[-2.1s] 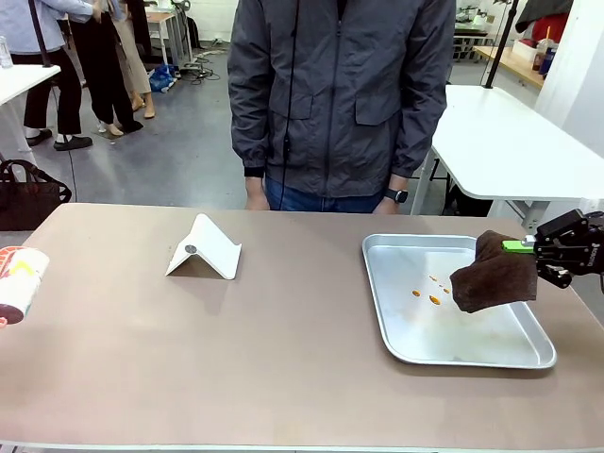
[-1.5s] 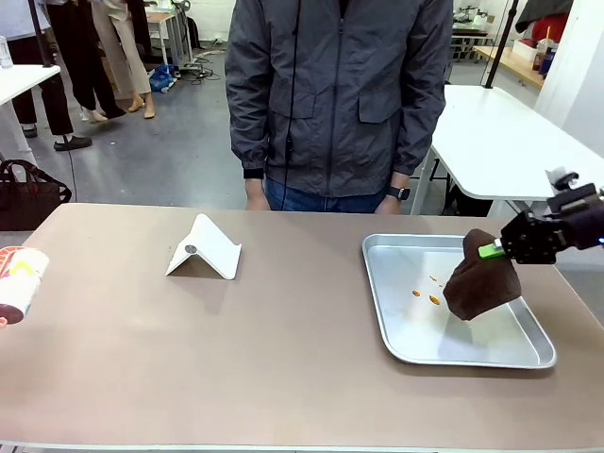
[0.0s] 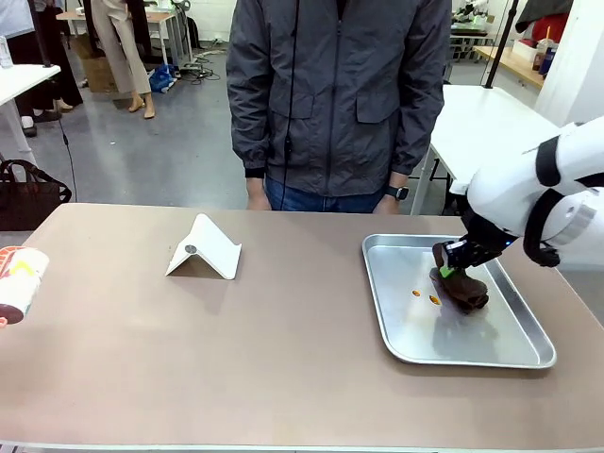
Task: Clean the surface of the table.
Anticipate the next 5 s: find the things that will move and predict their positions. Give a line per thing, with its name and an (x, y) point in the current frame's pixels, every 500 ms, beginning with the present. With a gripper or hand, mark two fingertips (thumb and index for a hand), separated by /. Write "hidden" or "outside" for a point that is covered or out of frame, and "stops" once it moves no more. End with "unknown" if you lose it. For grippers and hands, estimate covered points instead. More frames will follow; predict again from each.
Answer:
brown cloth: (460, 282) (444, 285) (419, 290) (406, 293) (413, 291) (436, 288) (463, 286) (476, 276) (489, 265) (494, 262) (495, 263)
hand on the left: (267, 219)/(260, 230) (267, 219)/(259, 230) (266, 218)/(258, 230) (265, 218)/(257, 229) (263, 218)/(255, 230) (260, 219)/(253, 231) (261, 220)/(254, 232) (271, 218)/(263, 230) (280, 216)/(273, 228) (279, 215)/(271, 227) (270, 215)/(262, 226)
hand on the right: (373, 220)/(377, 230) (372, 220)/(377, 230) (371, 219)/(375, 230) (369, 218)/(374, 229) (368, 218)/(372, 228) (365, 217)/(370, 227) (368, 217)/(373, 228) (378, 218)/(383, 228) (389, 219)/(393, 229) (386, 218)/(390, 229) (374, 217)/(379, 227)
robot's right gripper: (448, 273)/(445, 273) (428, 282)/(425, 282) (403, 286)/(400, 285) (381, 289)/(378, 288) (391, 286)/(388, 285) (418, 283)/(415, 282) (450, 282)/(447, 280) (461, 274)/(460, 272) (481, 247)/(482, 243) (497, 242)/(498, 238) (496, 244)/(498, 240)

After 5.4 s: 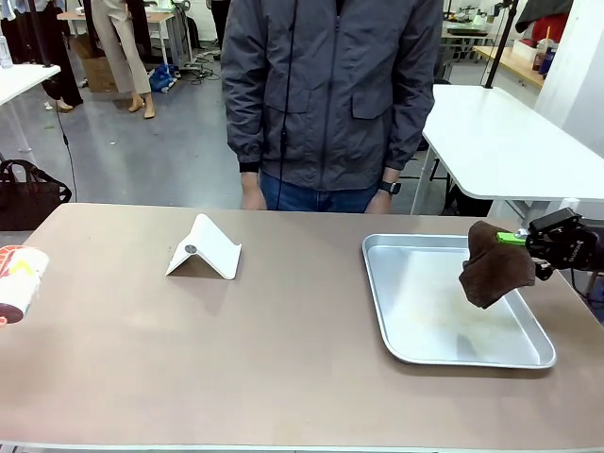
brown cloth: (495, 264) (495, 264) (470, 248) (377, 242) (320, 248) (314, 273) (310, 281) (305, 282) (300, 286) (295, 286) (293, 287)
pink lint roller with black handle: (8, 281) (8, 281) (8, 263) (71, 233) (122, 220) (154, 236) (168, 240) (182, 234) (201, 226) (207, 232) (209, 234)
hand on the left: (262, 214)/(255, 226) (250, 216)/(243, 227) (248, 217)/(241, 228) (252, 216)/(244, 227) (255, 215)/(247, 227) (258, 216)/(250, 227) (261, 216)/(253, 227) stops
hand on the right: (365, 216)/(370, 226) (355, 216)/(360, 227) (355, 218)/(360, 228) (363, 214)/(368, 225) (371, 213)/(375, 224) (377, 217)/(382, 227) (381, 218)/(386, 229) (383, 219)/(387, 229) (383, 218)/(388, 228) (383, 218)/(388, 228) outside
robot's left gripper: outside outside outside (12, 188)/(9, 199) (113, 196)/(106, 204) (148, 215)/(140, 222) (146, 214)/(137, 221) (178, 199)/(169, 205) (189, 196)/(180, 201) (196, 205)/(187, 209) (197, 208)/(189, 212)
robot's right gripper: (496, 244)/(498, 239) (496, 244)/(498, 239) (469, 225)/(471, 221) (377, 176)/(378, 171) (301, 248)/(300, 244) (310, 259)/(308, 255) (306, 262)/(304, 259) (303, 260)/(300, 257) (296, 265)/(294, 262) (290, 266)/(287, 263) (288, 266)/(285, 263)

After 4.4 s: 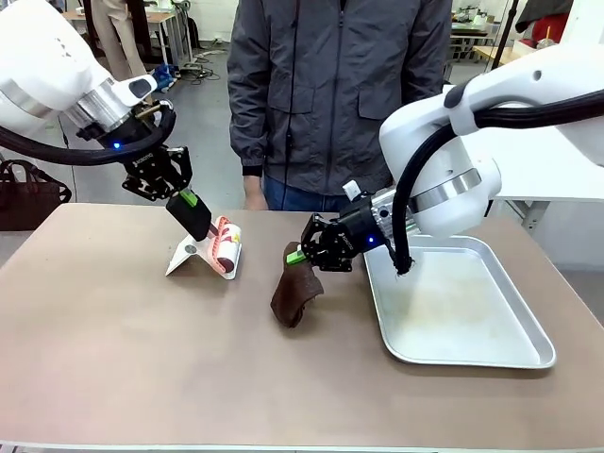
brown cloth: (295, 286) (293, 287) (293, 286) (293, 288) (294, 289) (299, 295) (311, 300) stops
hand on the right: (383, 218)/(388, 228) outside outside outside outside outside outside outside (377, 219)/(381, 229) (373, 217)/(377, 228) (367, 217)/(372, 227)
robot's left gripper: (195, 205)/(186, 209) (197, 206)/(188, 211) (198, 214)/(190, 218) (201, 215)/(192, 219) (204, 214)/(190, 220) (204, 215)/(181, 224) (202, 206)/(165, 220) (164, 182)/(124, 199) (126, 161)/(95, 193) (69, 175)/(58, 211) (45, 190)/(47, 217)
robot's right gripper: (292, 266)/(289, 262) (288, 266)/(285, 263) (287, 265)/(285, 261) (288, 267)/(285, 264) (289, 270)/(284, 263) (298, 278)/(283, 263) (326, 291)/(291, 270) (341, 258)/(303, 238) (321, 221)/(293, 189) (364, 259)/(365, 221) (419, 229)/(423, 186)

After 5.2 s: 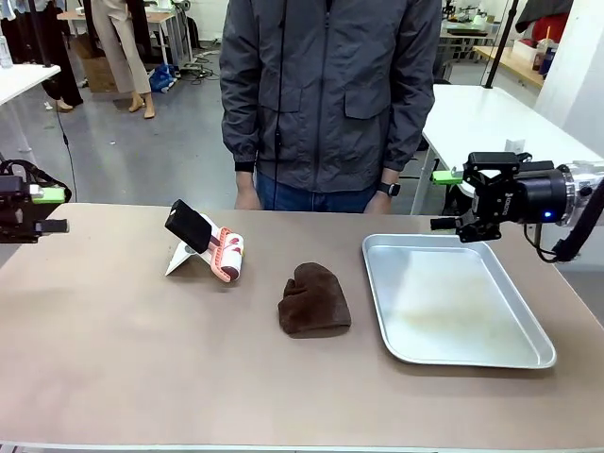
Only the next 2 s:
hand on the left: (258, 214)/(250, 226) (253, 215)/(245, 226) (248, 216)/(241, 227) (245, 217)/(237, 228) (243, 217)/(236, 228)

